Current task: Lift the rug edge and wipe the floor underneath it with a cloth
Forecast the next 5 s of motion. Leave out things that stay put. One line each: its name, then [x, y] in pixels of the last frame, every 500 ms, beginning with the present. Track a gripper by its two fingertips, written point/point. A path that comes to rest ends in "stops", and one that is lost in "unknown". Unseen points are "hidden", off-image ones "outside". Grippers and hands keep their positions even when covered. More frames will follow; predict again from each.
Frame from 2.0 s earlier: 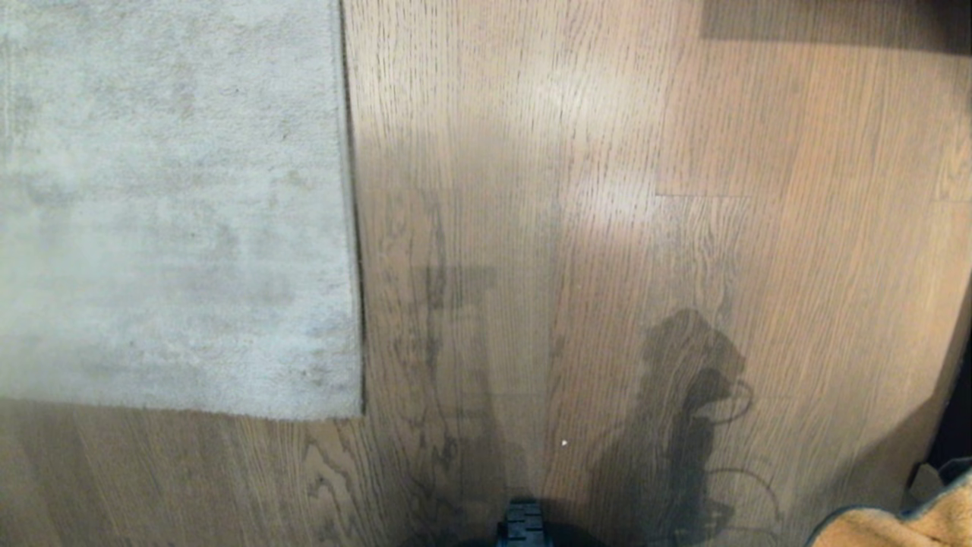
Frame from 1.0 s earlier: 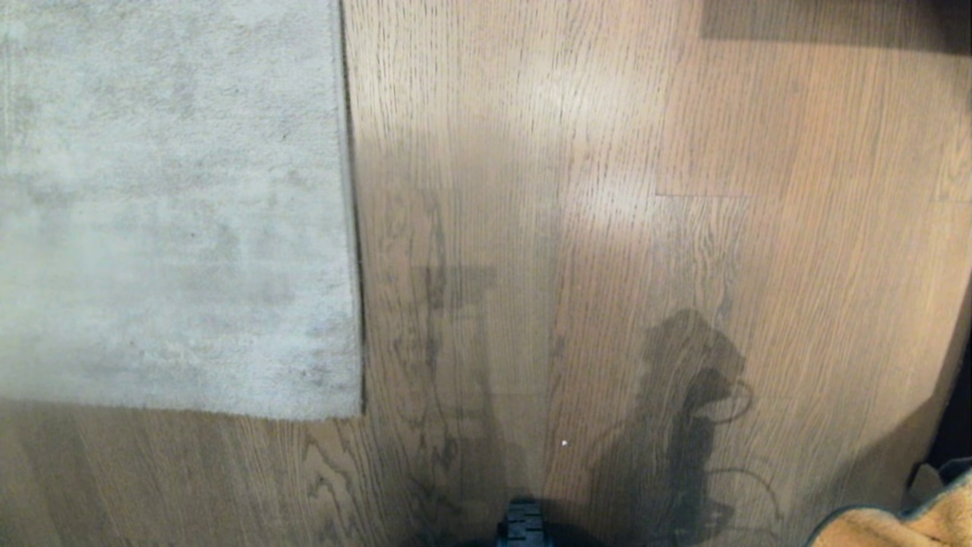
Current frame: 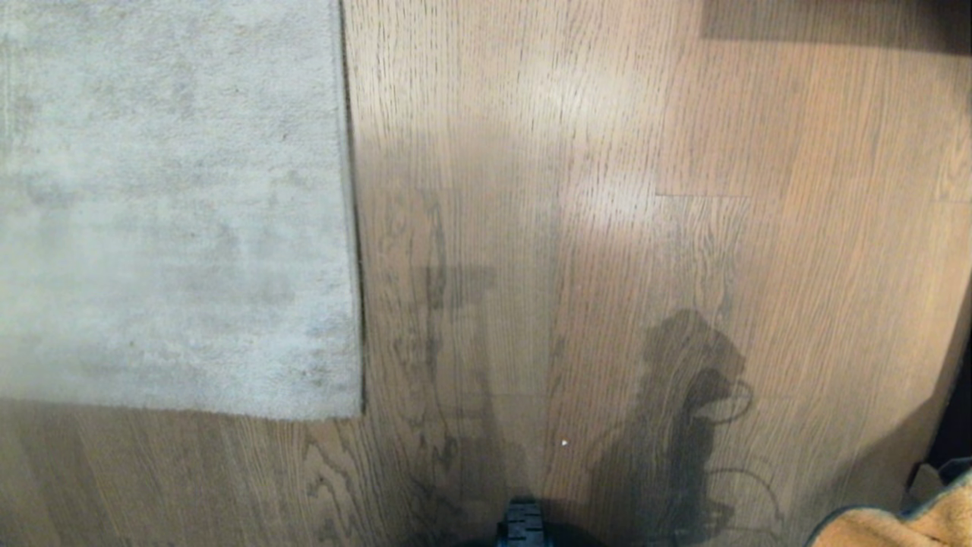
robot's left gripper: outside outside outside outside [124, 514]/[127, 514] [151, 514]/[153, 514] [167, 502]/[169, 502] [207, 465]/[209, 466] [237, 433]/[246, 436] [243, 384]/[294, 399] [239, 366]/[309, 385]

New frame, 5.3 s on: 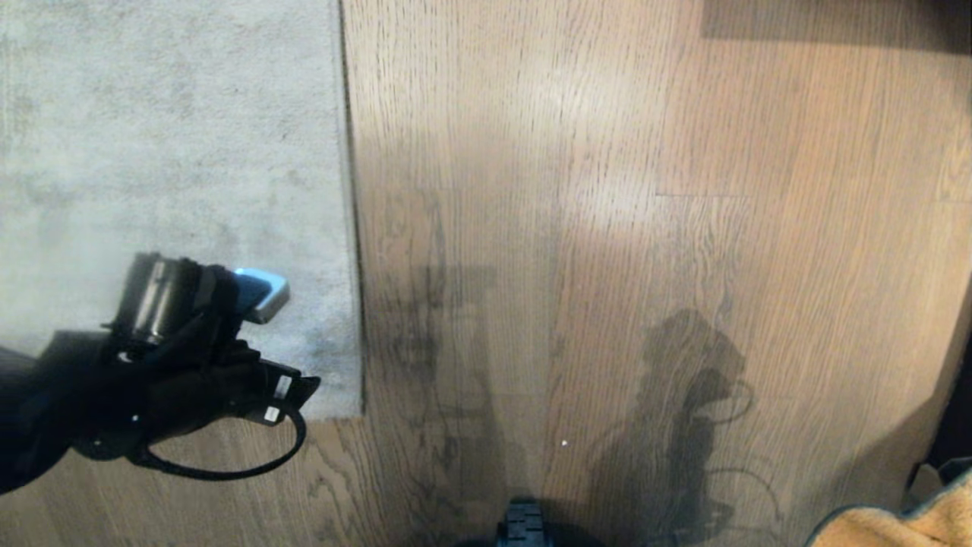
robot's left gripper: [254, 358]/[326, 382] [281, 344]/[349, 375] [282, 313]/[347, 349] [302, 293]/[366, 328] [305, 289]/[363, 330] [299, 285]/[353, 330] [302, 270]/[358, 315] [311, 256]/[370, 299] [304, 256]/[363, 299] [296, 254]/[351, 300] [280, 248]/[334, 297]

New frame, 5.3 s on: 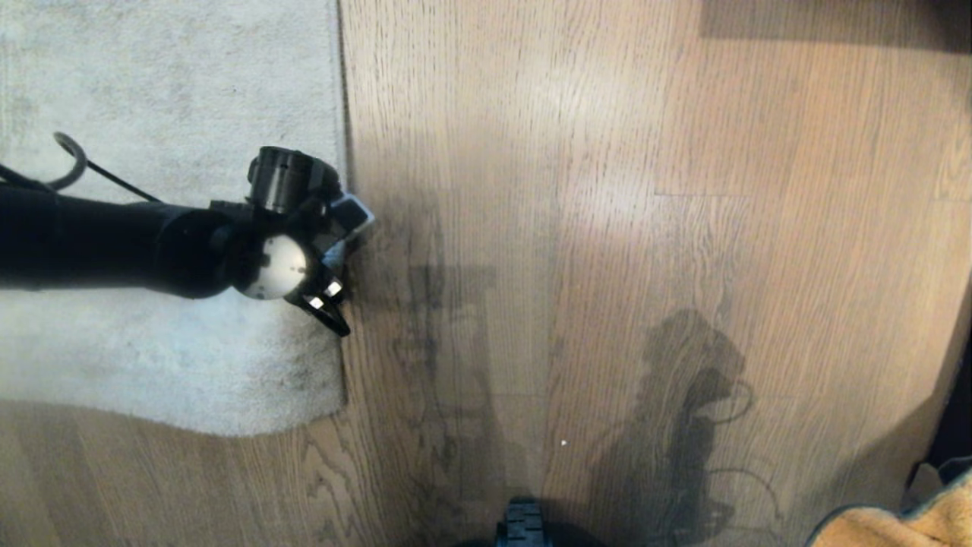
robot's left gripper: [270, 240]/[324, 292] [244, 227]/[298, 282] [232, 206]/[289, 263] [223, 176]/[284, 235] [223, 160]/[286, 219] [227, 141]/[293, 202] [246, 159]/[306, 221] [262, 204]/[304, 273] [264, 216]/[301, 287] [252, 213]/[292, 289] [246, 263]/[288, 339]

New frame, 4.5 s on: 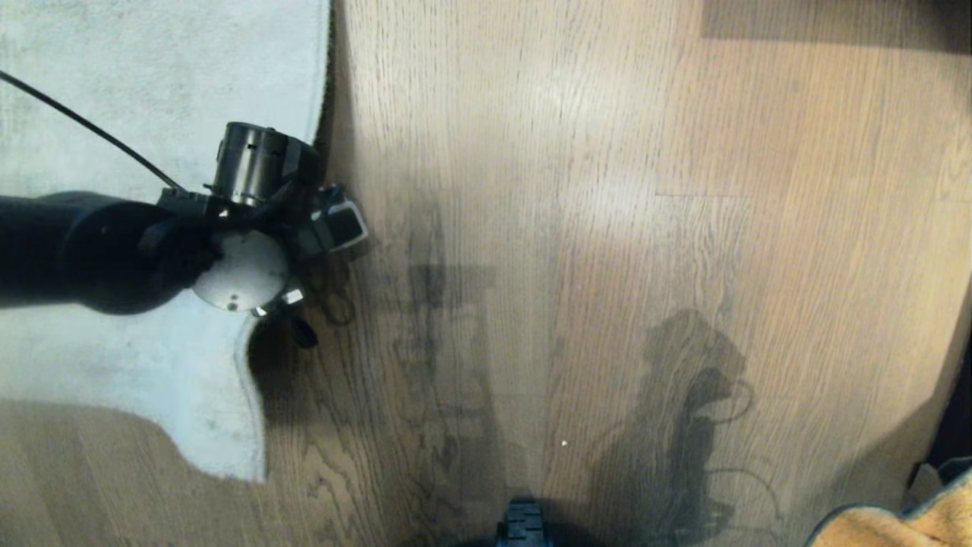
light grey rug: [155, 213] [156, 211] [154, 210] [152, 207] [152, 205] [155, 206] [157, 207] [164, 210] [175, 209] stops
robot's left gripper: [252, 215]/[292, 291] [245, 267]/[286, 343] [217, 300]/[253, 380] [206, 323]/[250, 402] [199, 323]/[245, 403] [187, 331]/[233, 412] [176, 347]/[222, 427] [175, 364]/[216, 446] [189, 366]/[232, 442] [207, 353]/[255, 421] [239, 296]/[295, 355]

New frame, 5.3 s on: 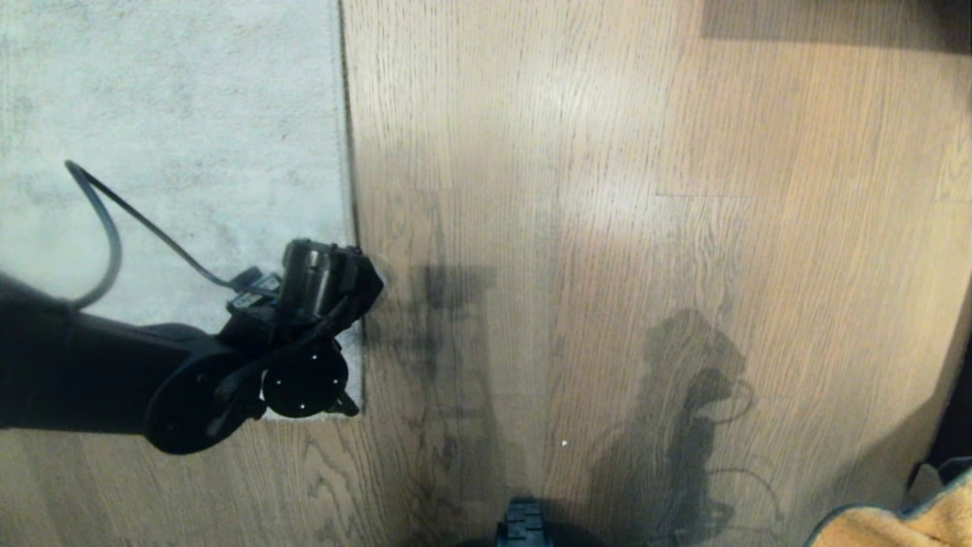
robot's left gripper: [262, 275]/[317, 336] [305, 275]/[351, 335] [322, 282]/[362, 341] [322, 281]/[363, 336] [323, 273]/[364, 328] [324, 265]/[366, 321] [314, 267]/[357, 323] [325, 265]/[366, 323] [331, 268]/[371, 326] [329, 269]/[369, 323] [297, 273]/[341, 327]

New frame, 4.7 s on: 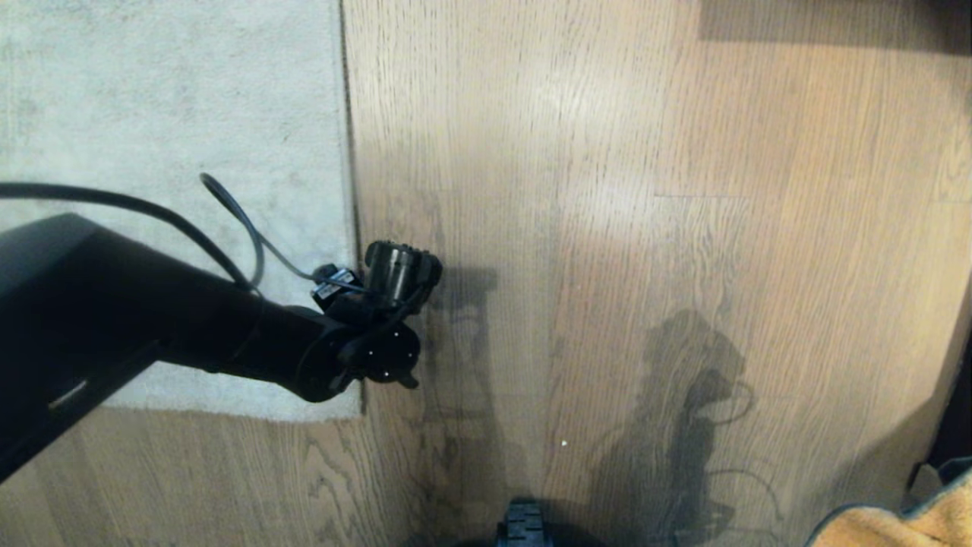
light grey rug: [178, 207] [173, 213] [164, 211] [159, 209] [154, 206] [152, 205] [150, 203] [146, 202] [147, 202] [151, 205] [150, 210]
robot's left gripper: [319, 270]/[360, 324] [278, 273]/[325, 328] [240, 262]/[295, 317] [204, 258]/[266, 313] [195, 244]/[260, 300] [203, 229]/[262, 295] [196, 217]/[252, 289] [182, 207]/[231, 286] [172, 200]/[219, 283] [195, 206]/[244, 285] [202, 244]/[252, 317]

